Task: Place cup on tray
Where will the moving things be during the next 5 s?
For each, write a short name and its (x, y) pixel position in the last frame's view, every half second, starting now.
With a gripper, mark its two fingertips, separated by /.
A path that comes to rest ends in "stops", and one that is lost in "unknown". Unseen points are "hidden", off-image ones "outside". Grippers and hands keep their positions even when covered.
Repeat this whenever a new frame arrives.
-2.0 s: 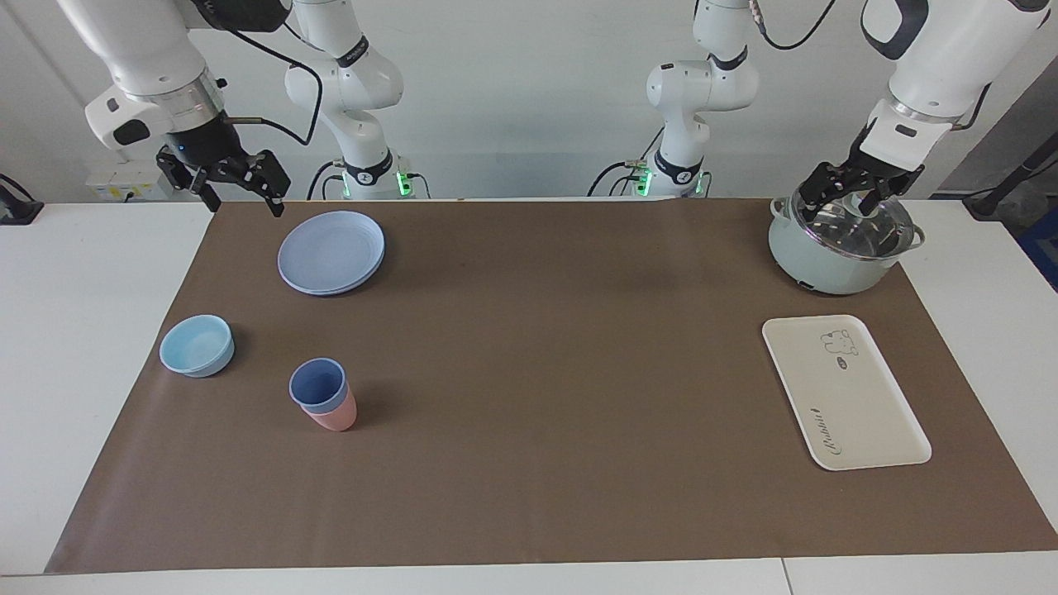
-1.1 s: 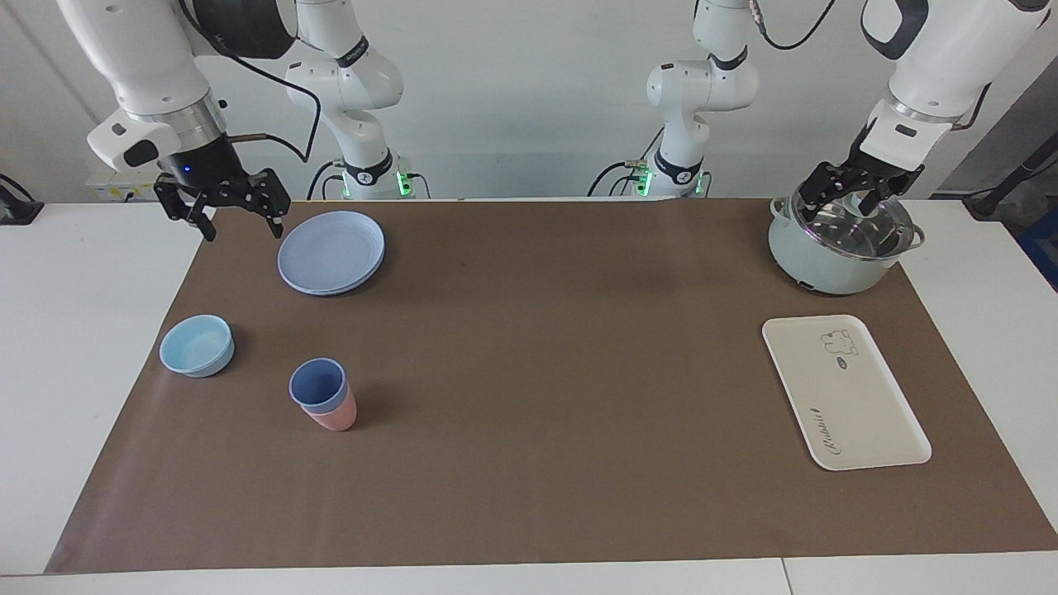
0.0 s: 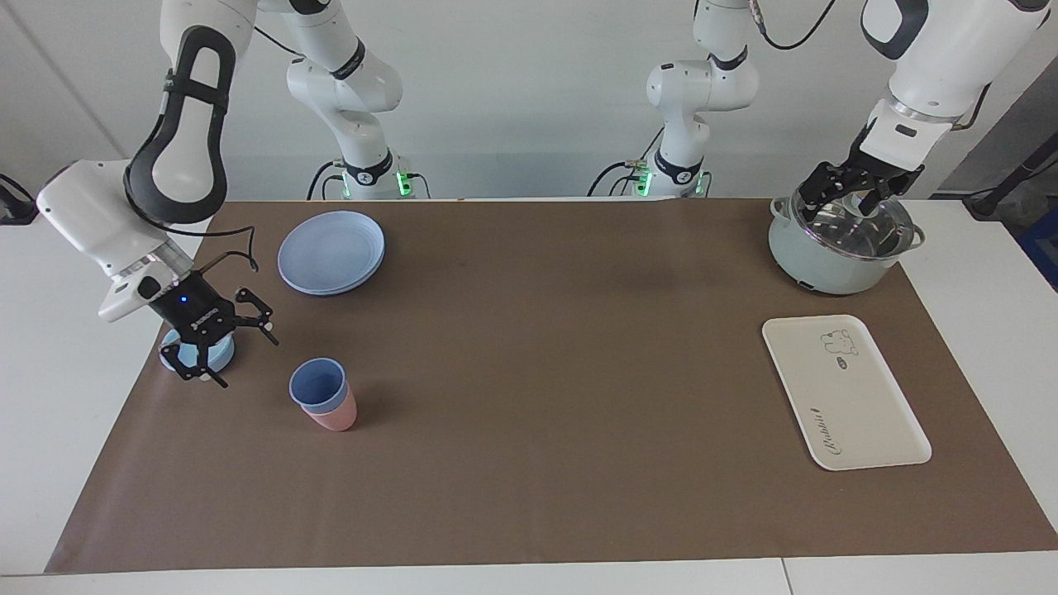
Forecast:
blue cup: (322, 393) (322, 393) (322, 393) (322, 393) (322, 393) (324, 395) (358, 361) (435, 339) (478, 318) (476, 307) (474, 307)
pink cup: (327, 403) (327, 403) (327, 403) (328, 403) (329, 403) (331, 405) (361, 373) (429, 342) (458, 323) (451, 311) (450, 311)
robot's left gripper: (810, 216)/(863, 211) (810, 216)/(863, 211) (810, 216)/(863, 211) (810, 216)/(863, 211) (809, 216)/(862, 211) (805, 217)/(859, 212) (782, 220)/(831, 223) (712, 262)/(747, 272) (582, 309)/(612, 320) (524, 319)/(549, 328) (500, 312)/(514, 317)
robot's right gripper: (228, 385)/(275, 347) (262, 406)/(302, 365) (294, 415)/(330, 375) (309, 420)/(346, 380) (313, 424)/(349, 385) (321, 425)/(353, 391) (349, 397)/(385, 361) (413, 368)/(449, 334) (447, 343)/(479, 316) (446, 331)/(476, 305) (445, 330)/(474, 305)

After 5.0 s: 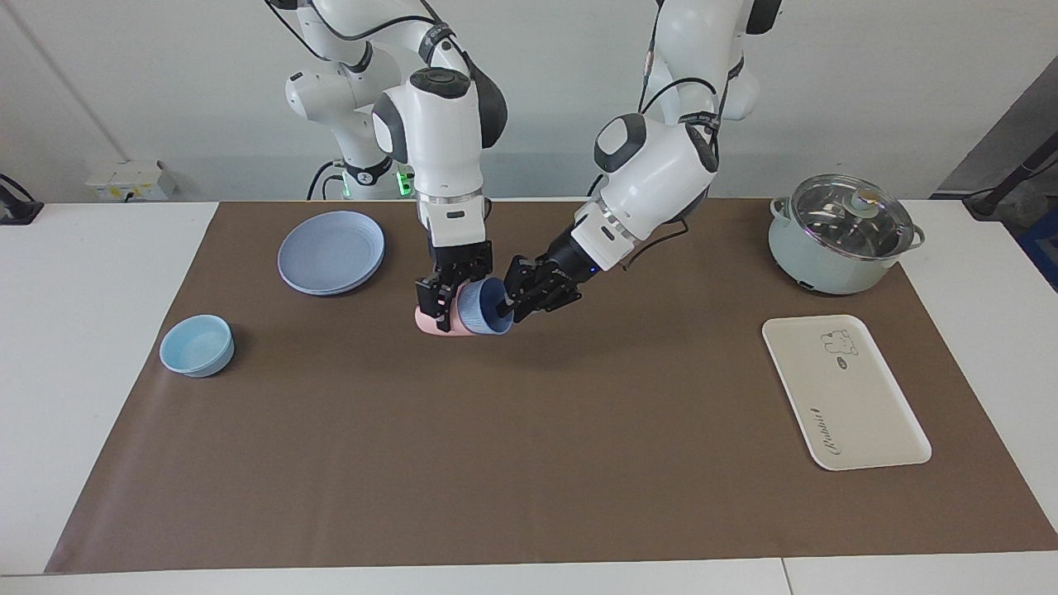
blue cup: (474, 307) (483, 307) (507, 306) (627, 331) (789, 355) (873, 359) (876, 361) (866, 366) stops
pink cup: (450, 311) (448, 310) (450, 309) (454, 320) (435, 347) (371, 377) (316, 401) (304, 412) stops
robot's left gripper: (500, 312)/(514, 317) (504, 315)/(507, 316) (519, 308)/(522, 309) (656, 325)/(659, 325) (831, 353)/(833, 353) (938, 345)/(940, 345) (901, 353)/(903, 352) (899, 358)/(905, 357) (892, 334)/(928, 335) (857, 290)/(909, 293) (856, 241)/(916, 245)
robot's right gripper: (445, 330)/(474, 305) (441, 331)/(471, 306) (447, 327)/(477, 303) (444, 331)/(475, 307) (416, 373)/(458, 346) (352, 404)/(395, 371) (295, 423)/(337, 391) (287, 432)/(325, 400) (288, 430)/(331, 393) (278, 425)/(325, 389) (297, 393)/(350, 362)

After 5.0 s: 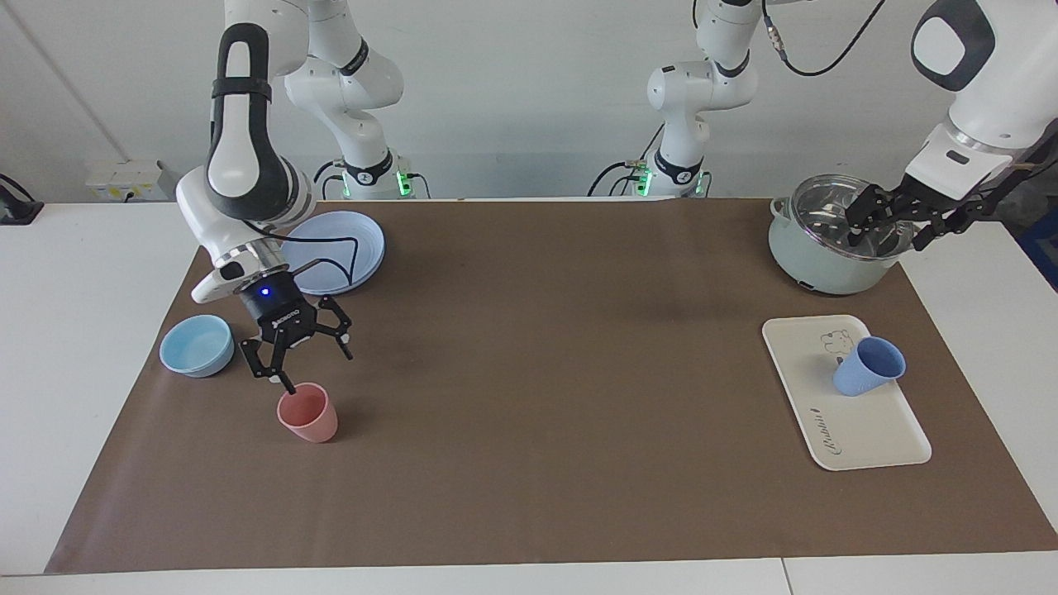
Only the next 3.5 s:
robot's left gripper: (856, 241)/(916, 245) (814, 246)/(875, 246) (799, 251)/(856, 253) (791, 248)/(850, 246) (799, 232)/(858, 230) (797, 218)/(855, 215) stops
robot's right gripper: (297, 393)/(350, 362) (281, 382)/(334, 349) (251, 331)/(309, 305) (211, 249)/(276, 244) (179, 206)/(241, 210) (191, 207)/(253, 211) (203, 208)/(264, 211) (203, 208)/(265, 211)

